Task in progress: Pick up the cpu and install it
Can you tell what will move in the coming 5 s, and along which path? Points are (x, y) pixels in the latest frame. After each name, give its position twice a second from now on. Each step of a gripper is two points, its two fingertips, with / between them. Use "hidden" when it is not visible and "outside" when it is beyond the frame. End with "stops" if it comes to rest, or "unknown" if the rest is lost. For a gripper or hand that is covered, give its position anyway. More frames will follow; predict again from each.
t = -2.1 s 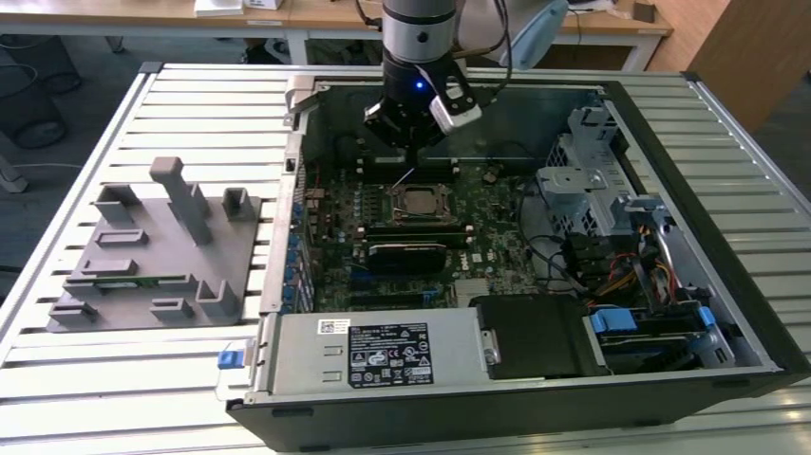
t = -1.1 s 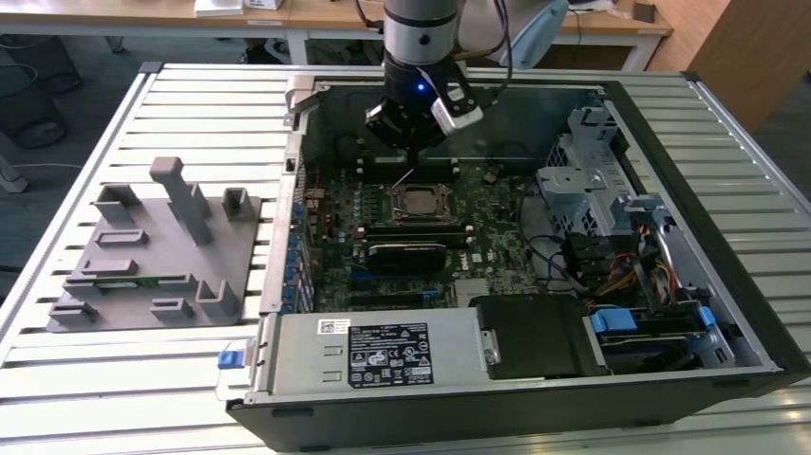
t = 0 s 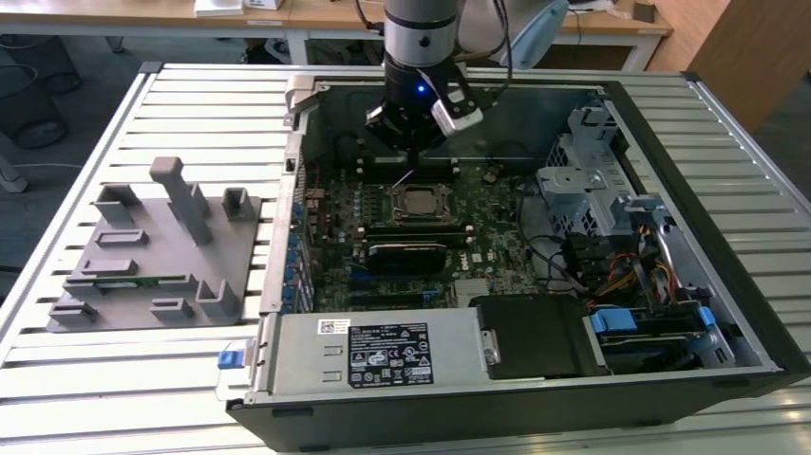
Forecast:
gripper: (410, 172)/(410, 172) (412, 173)/(412, 173) (415, 174)/(415, 174) (417, 176)/(416, 176) (419, 178)/(418, 178) (420, 180)/(420, 180) (422, 181)/(422, 181) (424, 182)/(424, 182) stops

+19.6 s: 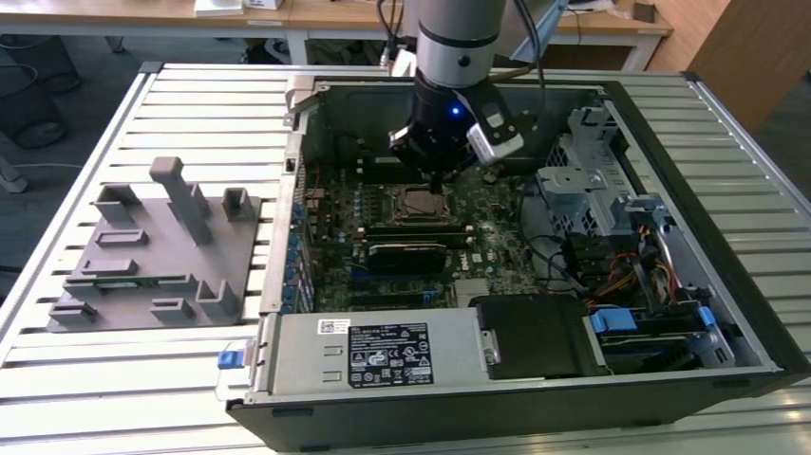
gripper: (433, 196)/(432, 196) (433, 199)/(433, 199) (433, 204)/(433, 204) (433, 204)/(432, 204) (431, 203)/(431, 203) (428, 203)/(428, 203) (427, 204)/(427, 204) (425, 206)/(425, 206) (421, 208)/(420, 208) (418, 212)/(417, 212) (416, 215)/(415, 215)

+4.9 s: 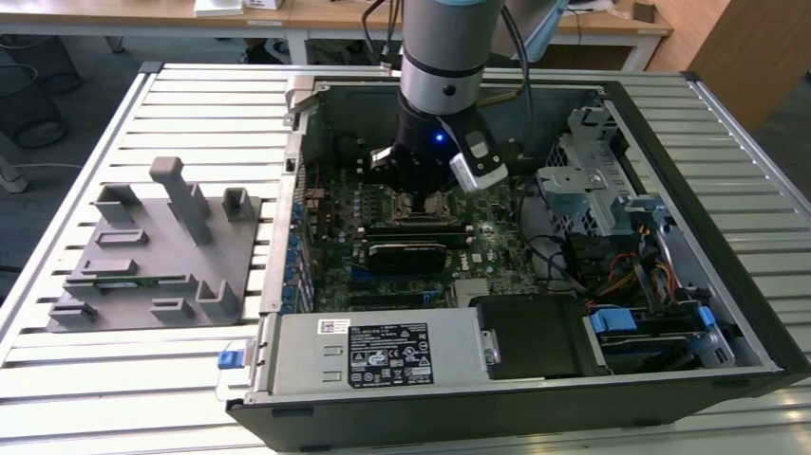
gripper: (416, 214)/(415, 214) (415, 215)/(414, 215) (414, 216)/(413, 216) (413, 219)/(412, 219) (409, 220)/(408, 220) (406, 221)/(406, 221) (405, 222)/(404, 222) (402, 222)/(402, 222) stops

